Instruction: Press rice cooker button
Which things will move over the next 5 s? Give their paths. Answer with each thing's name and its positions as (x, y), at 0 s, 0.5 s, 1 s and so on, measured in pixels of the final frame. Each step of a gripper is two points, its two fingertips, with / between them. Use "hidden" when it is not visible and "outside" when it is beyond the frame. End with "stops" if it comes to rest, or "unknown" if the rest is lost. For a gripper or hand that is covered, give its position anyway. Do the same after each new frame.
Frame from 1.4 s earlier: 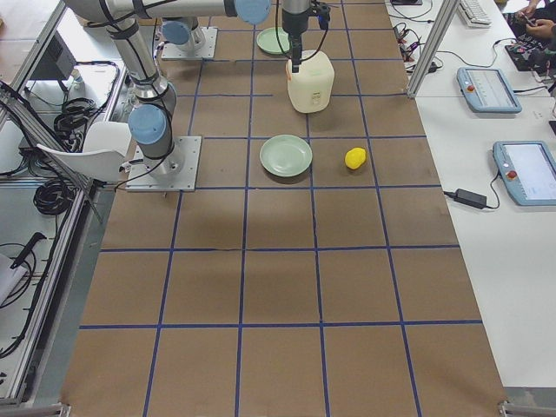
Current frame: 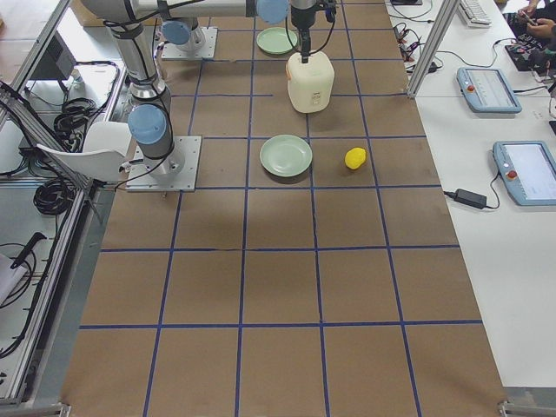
cream rice cooker lid: (310, 64) (310, 64) (310, 64) (310, 64) (310, 64) (310, 60) (309, 47) (308, 35) stops
black robot gripper: (304, 63)/(307, 63) (307, 66)/(310, 66) (312, 69)/(314, 69) (317, 71)/(319, 71) (318, 73)/(320, 73) (318, 68)/(320, 68) (320, 52)/(323, 52) (322, 36)/(325, 36) (311, 47)/(314, 47) (299, 62)/(302, 62) (289, 73)/(292, 73)

